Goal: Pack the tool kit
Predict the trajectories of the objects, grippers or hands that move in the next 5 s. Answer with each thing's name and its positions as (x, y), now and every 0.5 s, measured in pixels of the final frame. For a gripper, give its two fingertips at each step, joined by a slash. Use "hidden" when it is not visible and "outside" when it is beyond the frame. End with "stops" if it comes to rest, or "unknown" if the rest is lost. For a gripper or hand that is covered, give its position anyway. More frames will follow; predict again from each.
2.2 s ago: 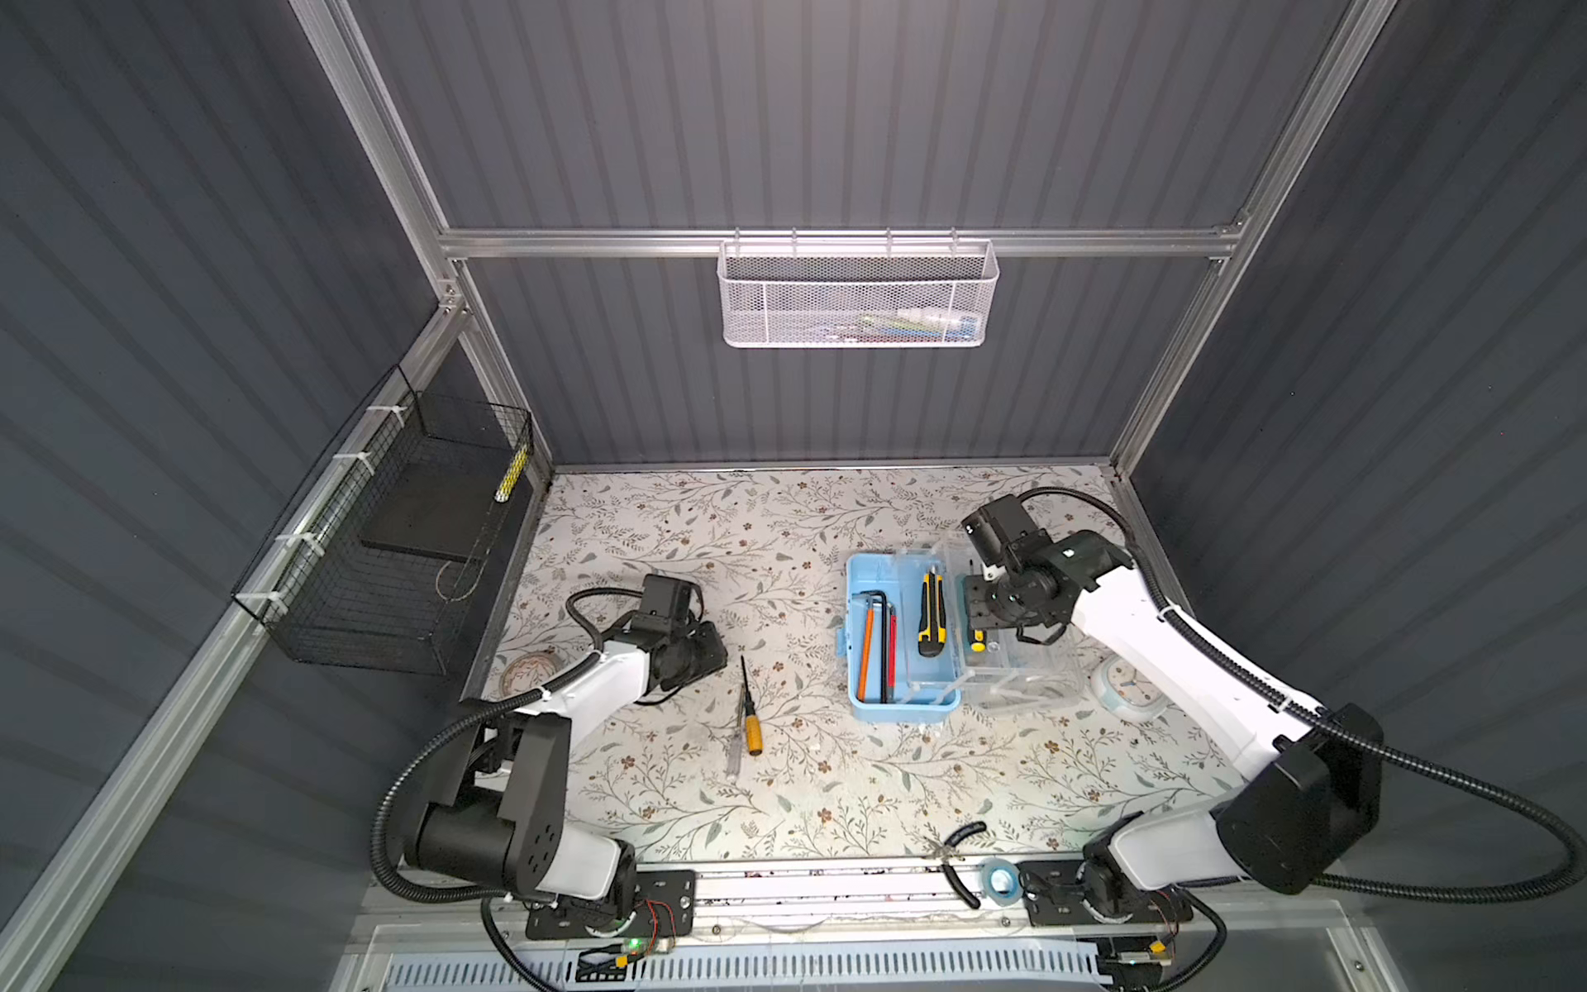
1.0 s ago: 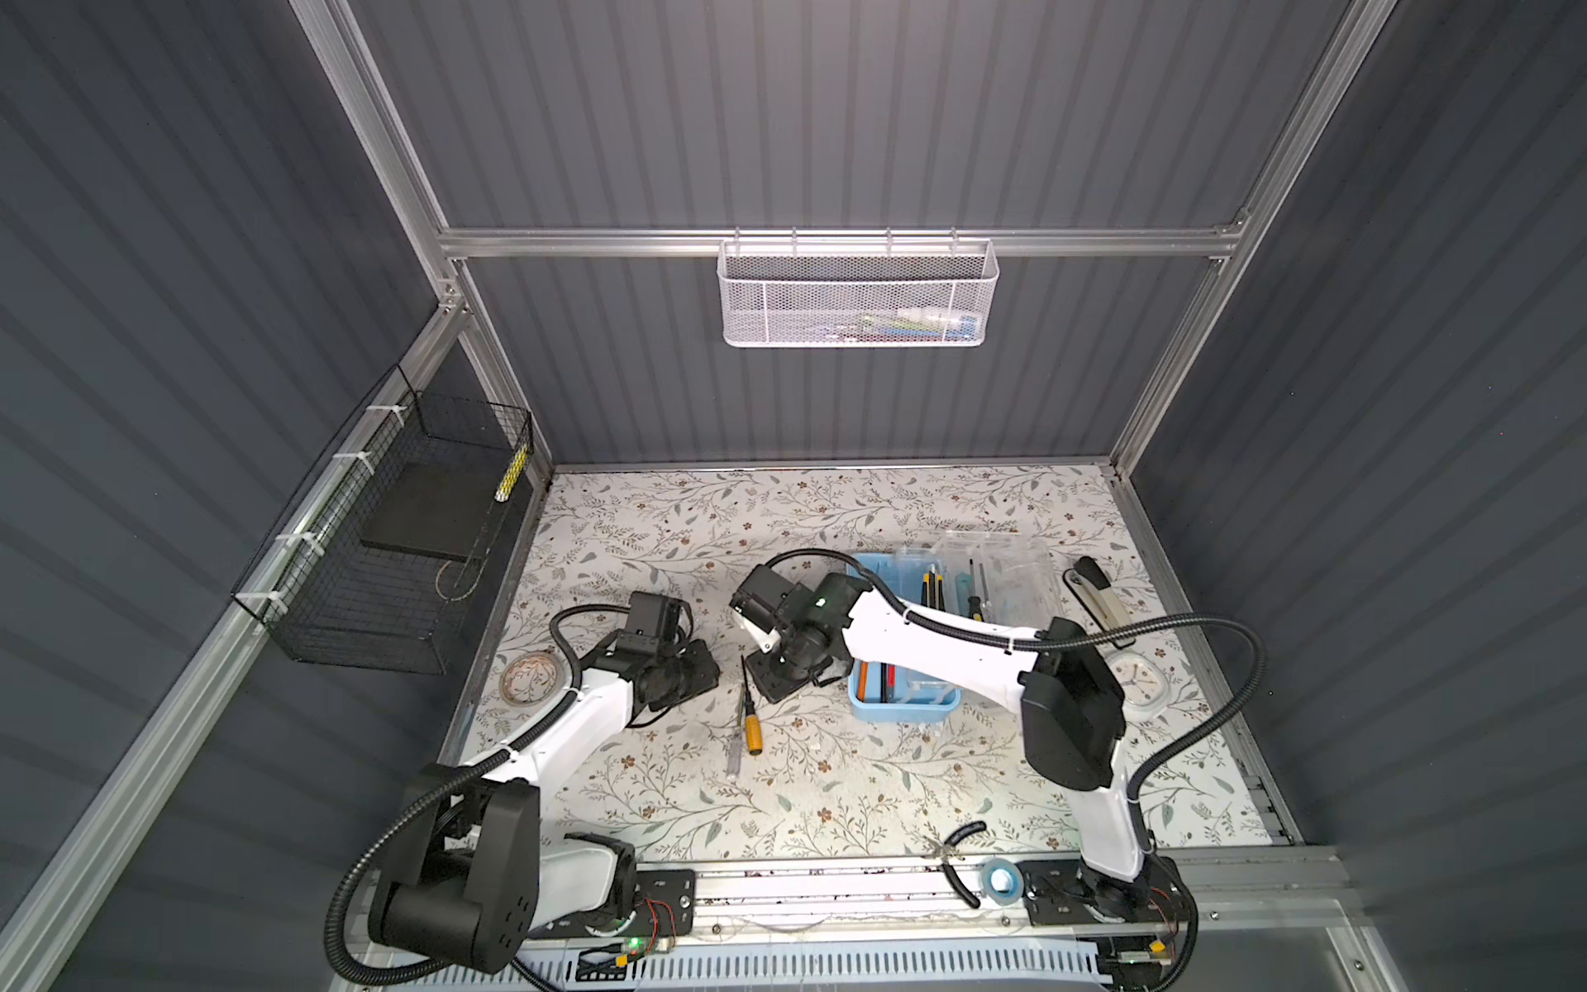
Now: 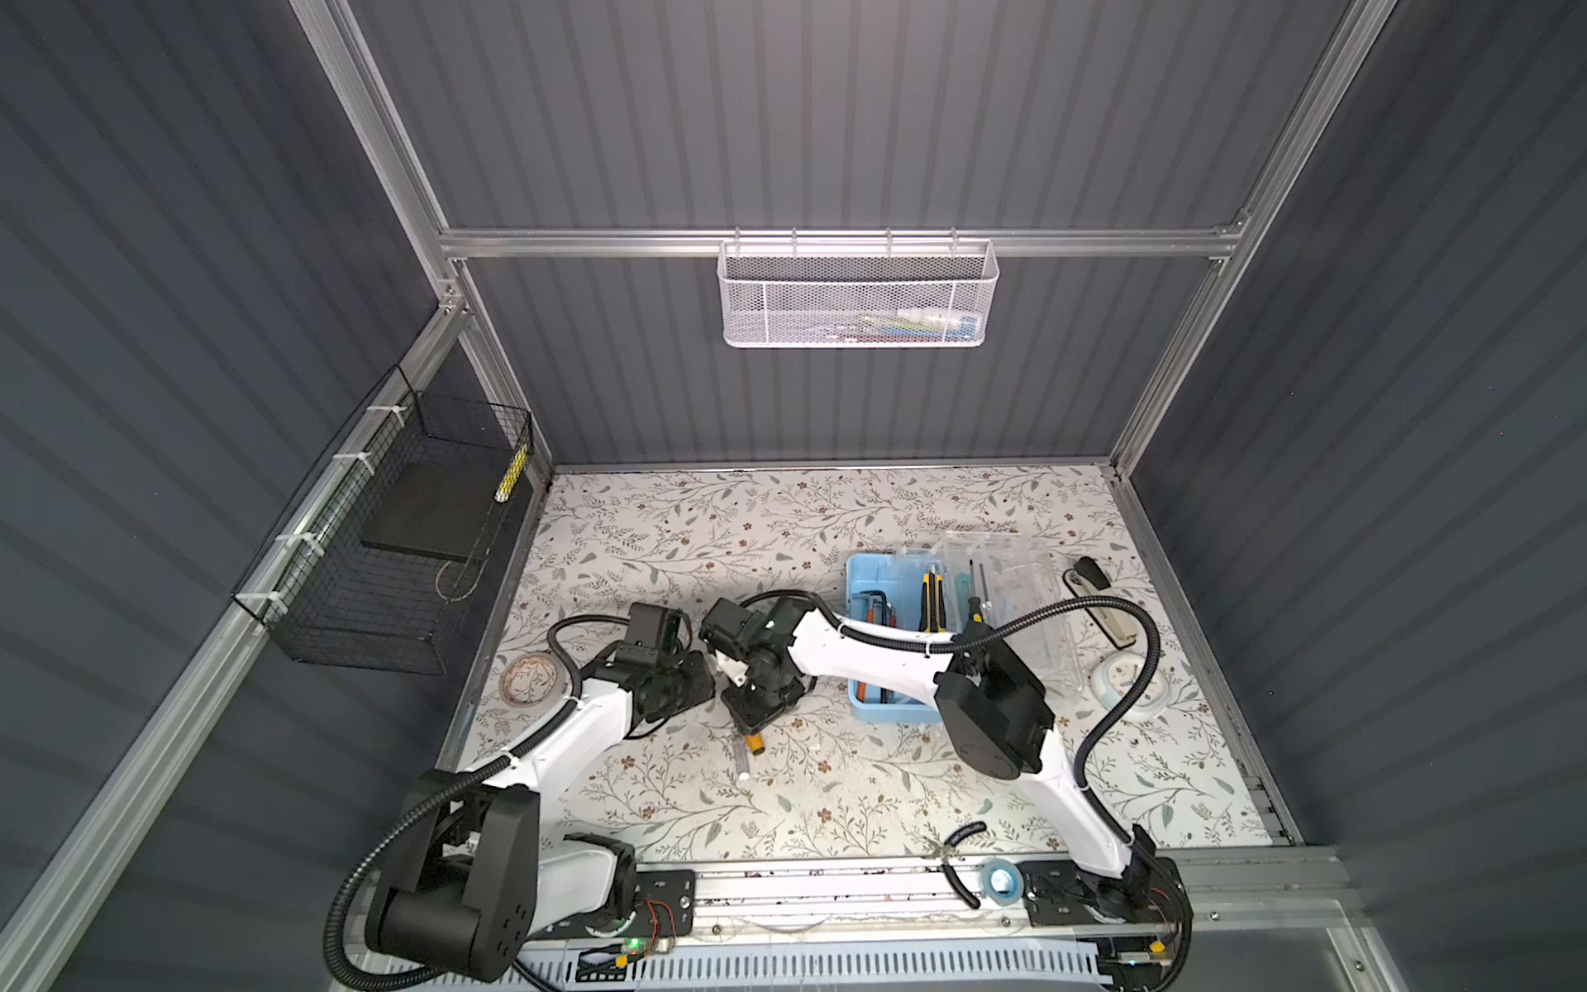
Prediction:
orange-handled screwdriver: (751, 709) (756, 702) (756, 702) (774, 684) hidden hidden hidden hidden (1019, 610) hidden (1024, 608)
robot's right gripper: (741, 733)/(760, 719) (751, 732)/(766, 721) (754, 728)/(765, 720) (774, 703)/(785, 696) (884, 594)/(897, 591) (1023, 608)/(1038, 608) (1011, 624)/(1025, 624) (1001, 625)/(1024, 625) (995, 602)/(1020, 602) (853, 604)/(875, 597) (757, 691)/(779, 681)

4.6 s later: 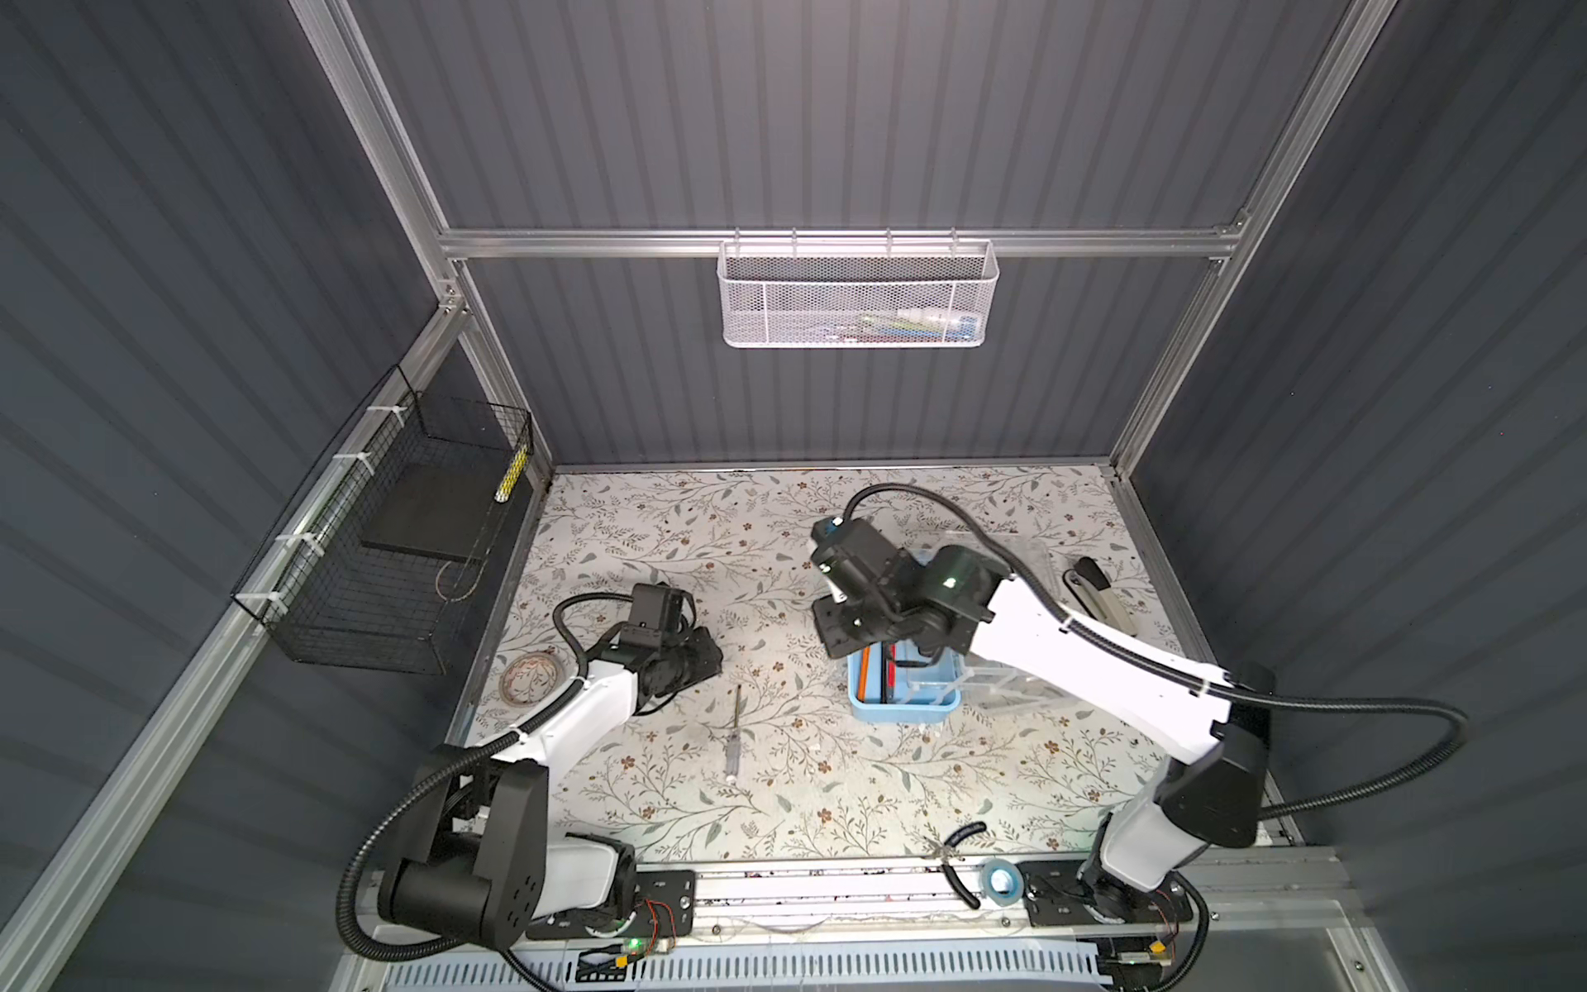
clear-handled screwdriver: (734, 734) (734, 734) (734, 734) (734, 734) (734, 734) (747, 730) (762, 720) (775, 714) (782, 712) hidden hidden
robot's left gripper: (700, 663)/(720, 654) (690, 667)/(710, 658) (670, 655)/(691, 643) stops
robot's right gripper: (817, 626)/(839, 617) (745, 699)/(767, 690) (730, 729)/(750, 726) (725, 741)/(746, 739) (725, 751)/(742, 749) (740, 745)/(755, 742) (758, 730)/(772, 725) (768, 730)/(787, 722) (774, 735)/(790, 728) (779, 733)/(788, 729) (785, 722)/(795, 718)

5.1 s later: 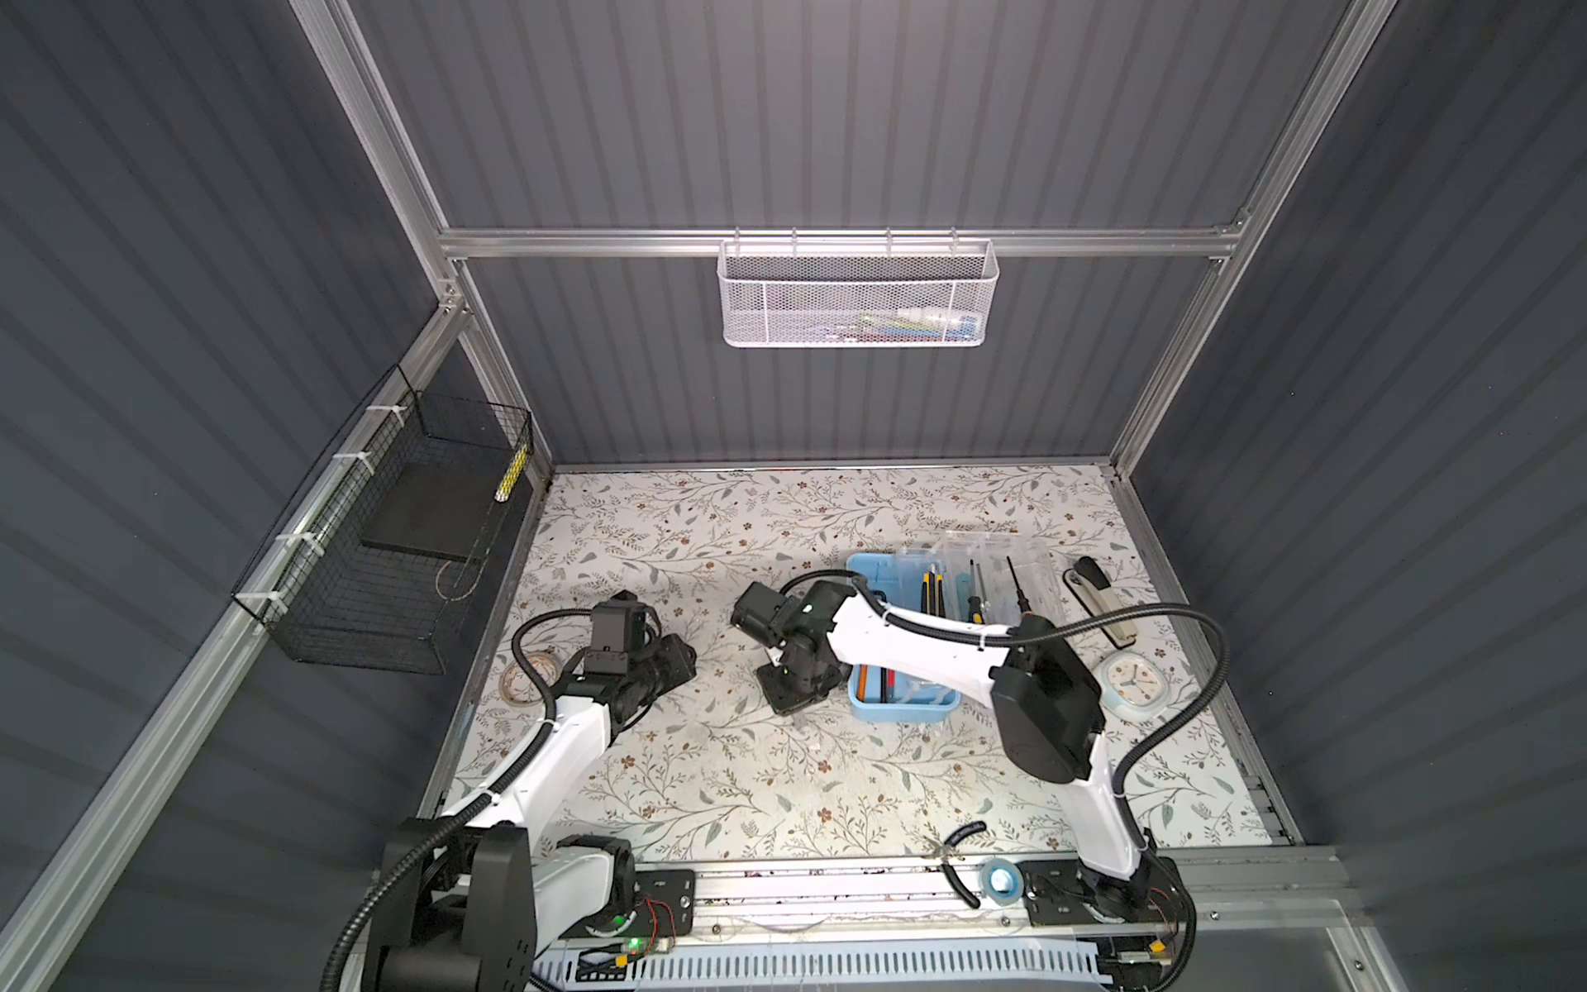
robot's left gripper: (672, 665)/(693, 653) (737, 606)/(759, 598) (834, 587)/(856, 582) (849, 585)/(871, 581) (849, 575)/(872, 572) (845, 568)/(868, 566) (836, 567)/(859, 568) (839, 563)/(857, 563) stops
robot's right gripper: (786, 707)/(795, 702) (937, 569)/(948, 568) (1018, 599)/(1030, 600) (1014, 620)/(1025, 621) (1003, 619)/(1034, 620) (1071, 604)/(1103, 616) (1086, 644)/(1114, 663) (1064, 659)/(1087, 676) (1057, 665)/(1076, 679) (1058, 671)/(1063, 674) (1060, 659)/(1064, 661)

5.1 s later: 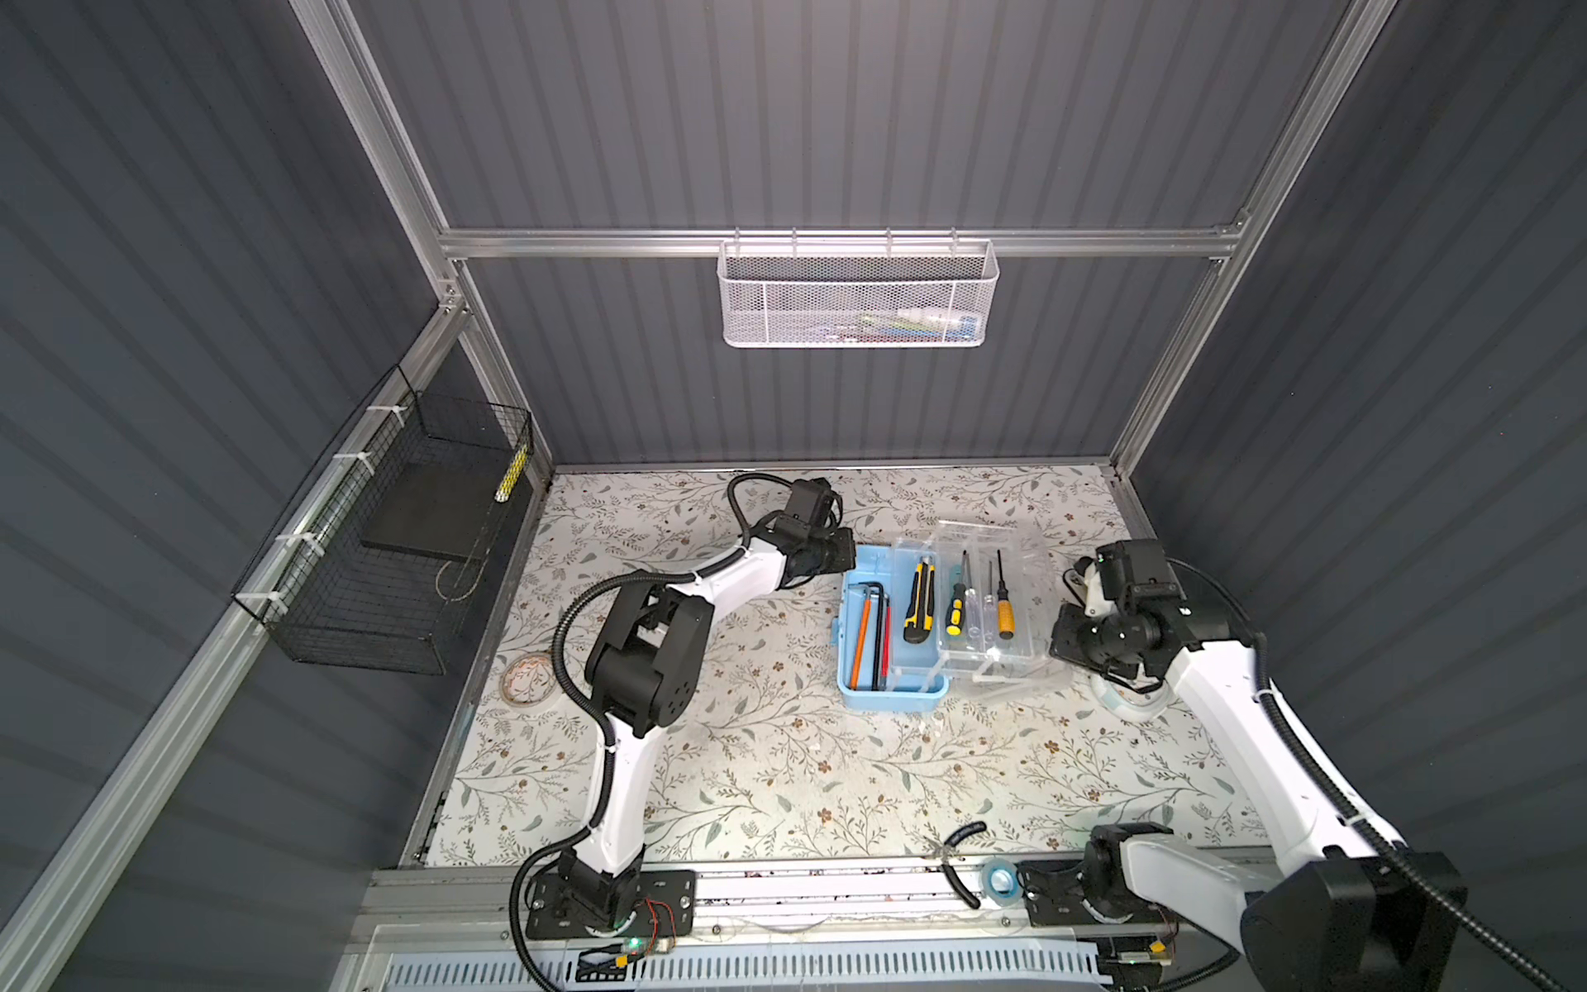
orange-handled screwdriver: (1004, 598) (975, 603) (946, 609) (917, 615) stops
blue toolbox with clear lid: (940, 618) (927, 615) (913, 613) stops
robot's left gripper: (848, 554)/(852, 553) (838, 550)/(842, 549) (832, 547)/(836, 546) (837, 553)/(842, 552) (793, 557)/(845, 549) (763, 535)/(822, 534) (760, 583)/(817, 590) (766, 620)/(817, 626) (782, 631)/(828, 638) (784, 642)/(830, 650) (791, 651)/(839, 664)
robot's right gripper: (1060, 645)/(1064, 646) (1015, 587)/(1020, 587) (946, 577)/(957, 574) (871, 576)/(901, 569) (889, 580)/(910, 577) (867, 575)/(909, 568) (891, 582)/(929, 581) (899, 582)/(928, 581) (888, 590)/(904, 590) (879, 589)/(892, 590) (897, 573)/(911, 574)

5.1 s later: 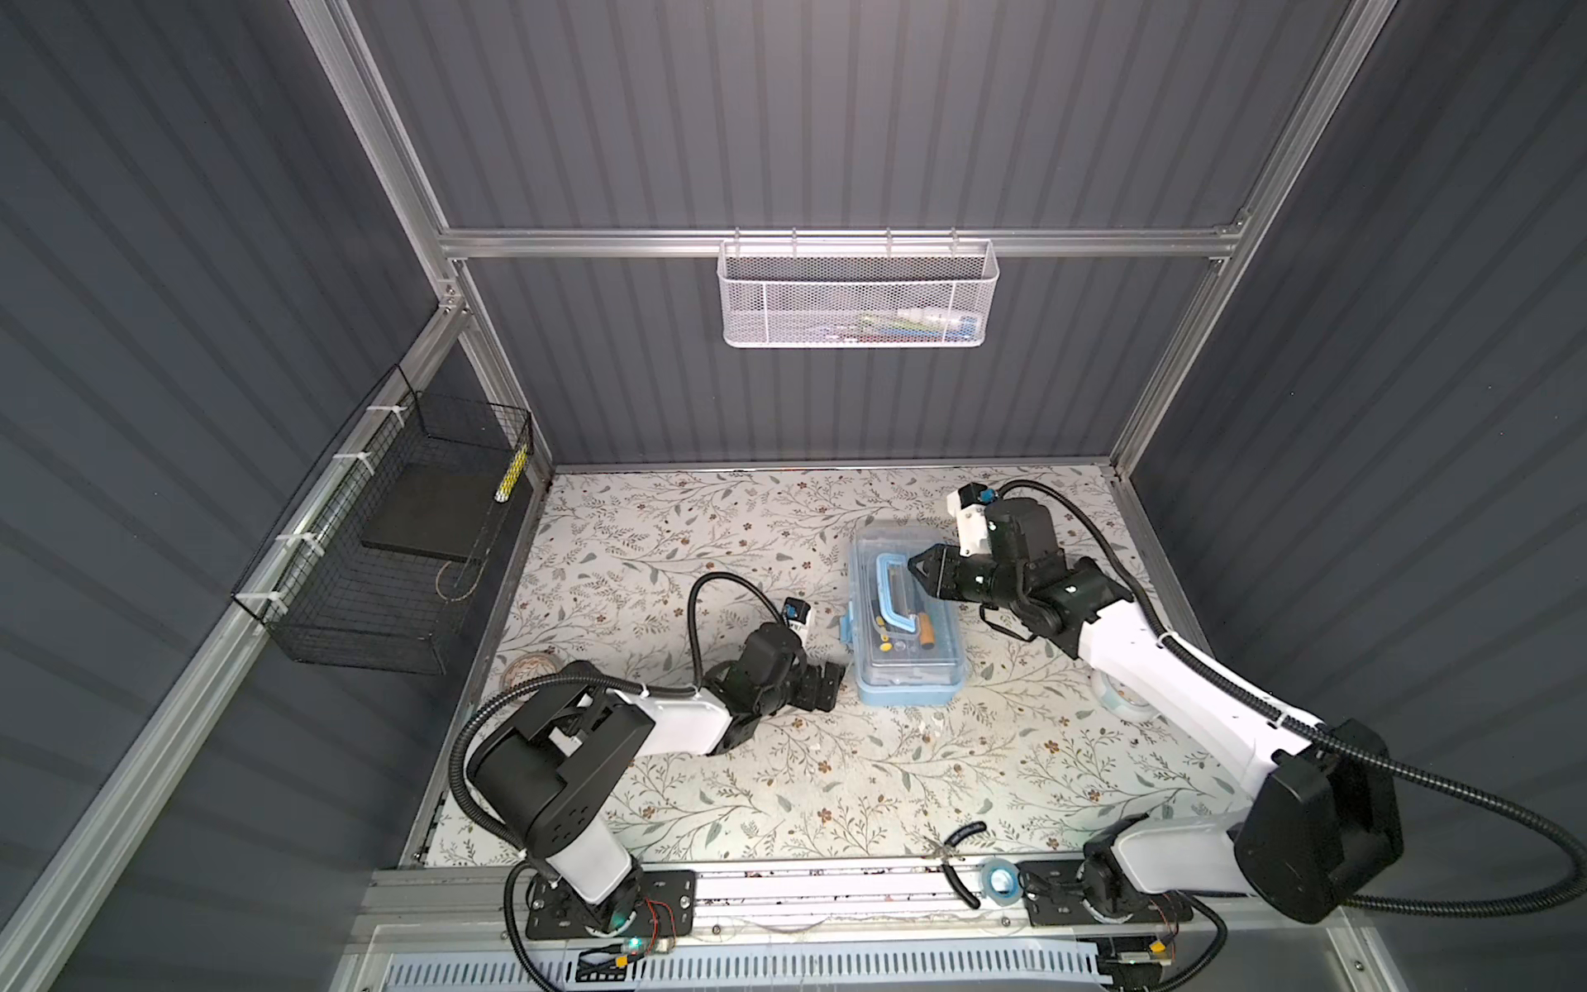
robot's left gripper: (792, 656)/(842, 670) (797, 649)/(850, 667) (801, 640)/(854, 657) (801, 630)/(855, 644) (791, 624)/(845, 634) (775, 608)/(830, 615) (790, 600)/(842, 608) (801, 603)/(847, 607) (804, 612)/(848, 614) (810, 608)/(850, 609) (819, 604)/(852, 603)

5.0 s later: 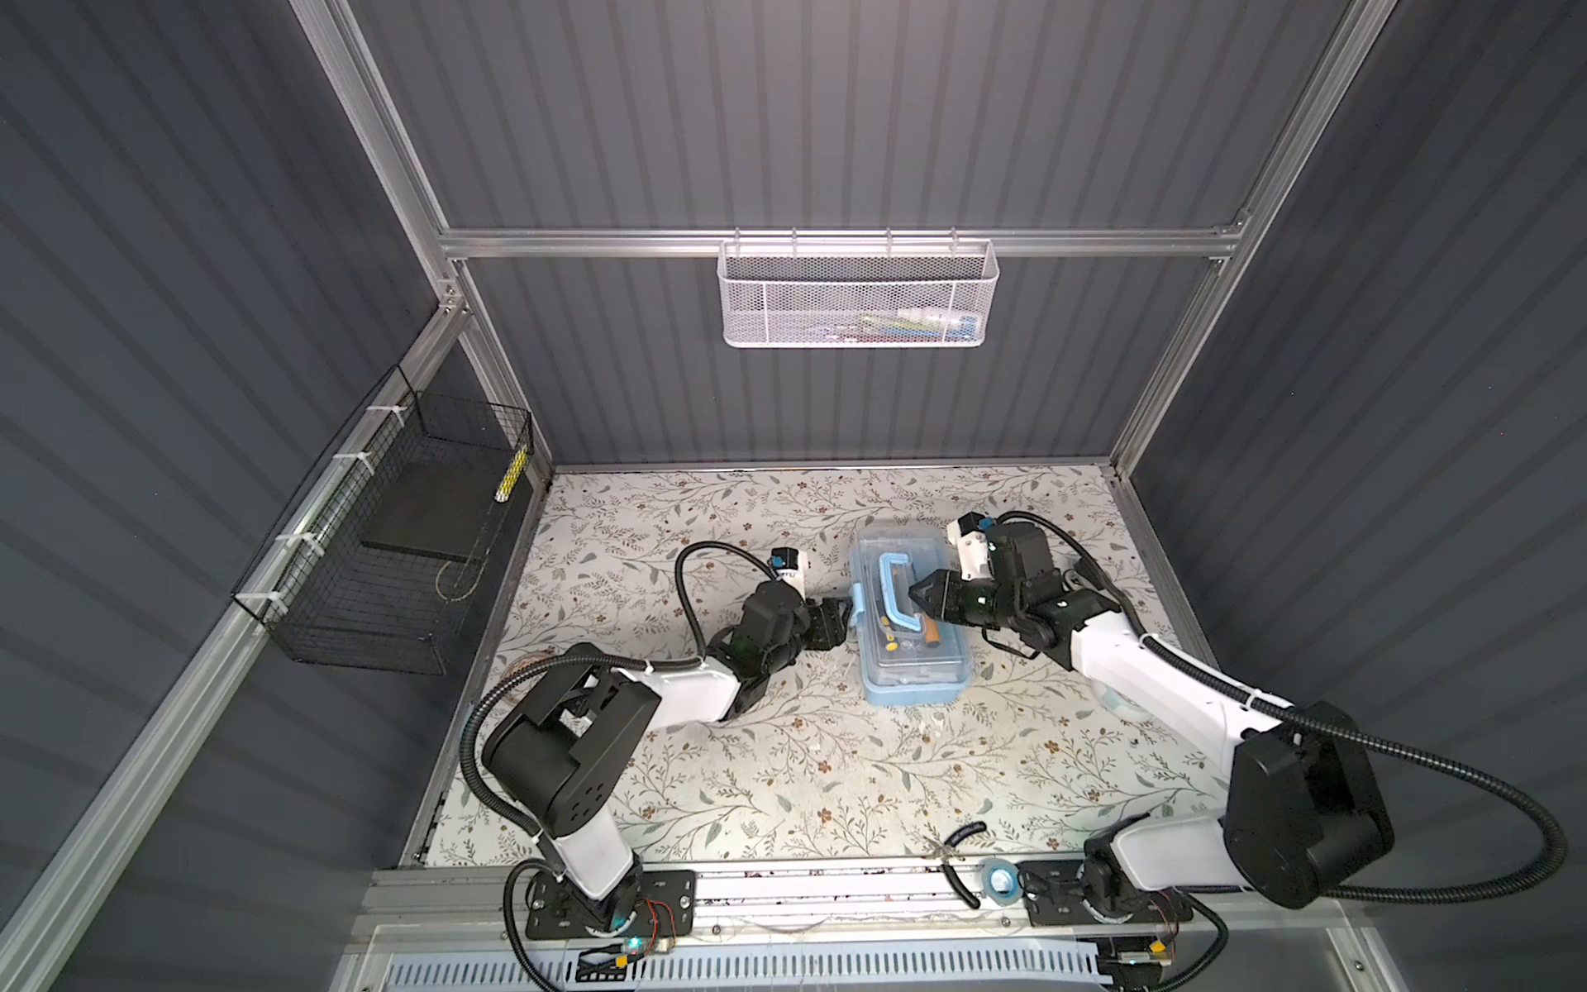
robot's left gripper: (818, 604)/(852, 603) (831, 603)/(858, 602) (836, 603)/(859, 602) (838, 602)/(860, 601) (840, 604)/(861, 603) (842, 602)/(862, 601) (852, 603)/(868, 602) stops

